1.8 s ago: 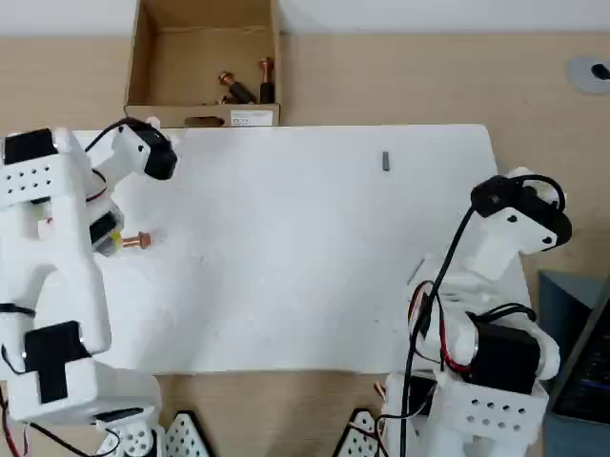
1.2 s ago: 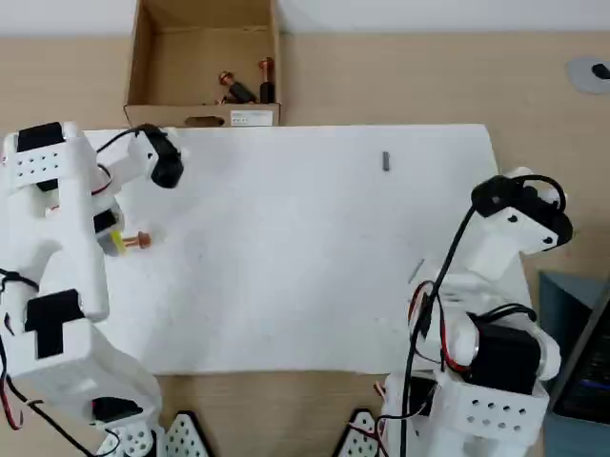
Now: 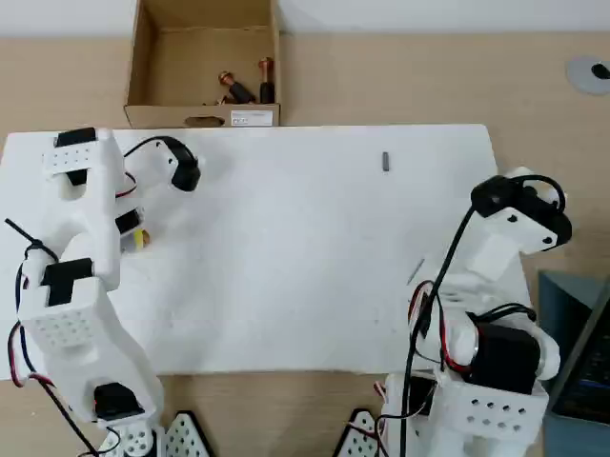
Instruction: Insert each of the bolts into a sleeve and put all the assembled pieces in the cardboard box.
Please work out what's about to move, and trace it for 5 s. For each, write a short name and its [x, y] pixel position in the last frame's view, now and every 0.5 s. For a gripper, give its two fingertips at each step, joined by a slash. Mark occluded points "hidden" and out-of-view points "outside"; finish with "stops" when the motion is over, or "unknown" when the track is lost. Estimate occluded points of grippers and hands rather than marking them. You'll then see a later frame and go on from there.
copper bolt: [117, 243] [144, 223] [155, 228] [164, 235] [168, 248] [170, 254] [196, 268] [208, 273] [222, 284] [238, 304] [258, 317]
left gripper: [136, 248]/[130, 234] [158, 218]/[149, 208] [167, 210]/[152, 206] [176, 210]/[156, 211] [179, 235]/[154, 237] [165, 231]/[142, 243] [189, 243]/[169, 254] [202, 247]/[182, 258] [217, 259]/[195, 268] [235, 284]/[210, 287] [249, 293]/[216, 291]
right gripper: [426, 259]/[446, 267] [427, 255]/[448, 261] [399, 246]/[422, 247] [373, 238]/[396, 235] [344, 245]/[367, 237] [297, 274]/[318, 259] [266, 315]/[284, 297] [260, 323]/[277, 303] [255, 328]/[272, 308] stops

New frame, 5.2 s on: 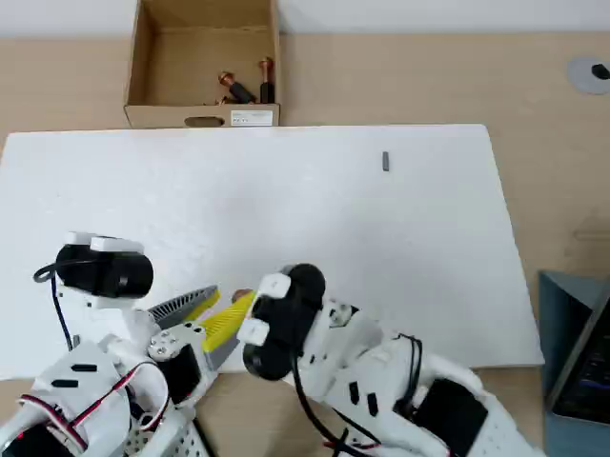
copper bolt: [266, 320] [269, 322] [337, 252] [357, 227] [347, 133] hidden hidden hidden hidden [232, 95] [233, 95]
black sleeve: [265, 319] [267, 321] [336, 253] [357, 228] [347, 138] hidden hidden hidden hidden [224, 93] [224, 93]
left gripper: [254, 292]/[216, 288] [195, 275]/[188, 274] [136, 265]/[127, 264] [149, 267]/[138, 266] [156, 268]/[146, 268] stops
right gripper: [256, 328]/[274, 308] [258, 329]/[275, 309] [321, 257]/[346, 245] [341, 228]/[368, 221] [330, 141]/[357, 133] [290, 116]/[315, 107] [251, 90]/[272, 81] [226, 80]/[246, 69] [223, 87]/[249, 71] [248, 82]/[280, 65] [316, 68]/[346, 57]

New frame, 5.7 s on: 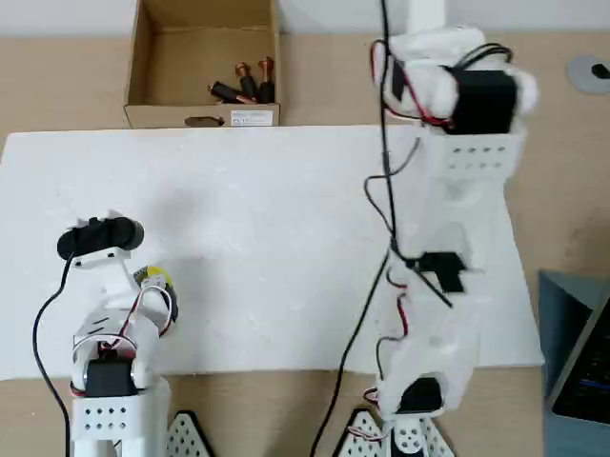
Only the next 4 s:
right gripper: [412, 48]/[437, 46] [407, 111]/[430, 109] [403, 174]/[423, 173] [396, 238]/[414, 237] [379, 264]/[394, 262] [377, 268]/[391, 266] stops

